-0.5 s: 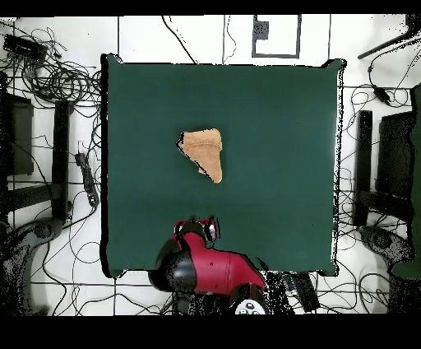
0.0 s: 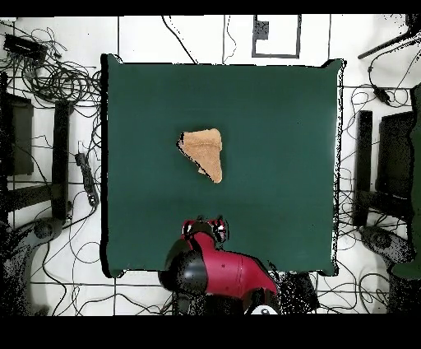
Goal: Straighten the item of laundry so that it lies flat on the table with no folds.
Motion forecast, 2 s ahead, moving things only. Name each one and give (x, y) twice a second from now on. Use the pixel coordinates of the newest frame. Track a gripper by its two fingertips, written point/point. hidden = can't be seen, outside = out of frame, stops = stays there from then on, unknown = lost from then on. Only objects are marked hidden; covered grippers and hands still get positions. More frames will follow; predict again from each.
gripper: (203, 216)/(217, 216) (198, 217)/(211, 216) (193, 220)/(206, 220) (196, 219)/(208, 219) (198, 210)/(211, 210)

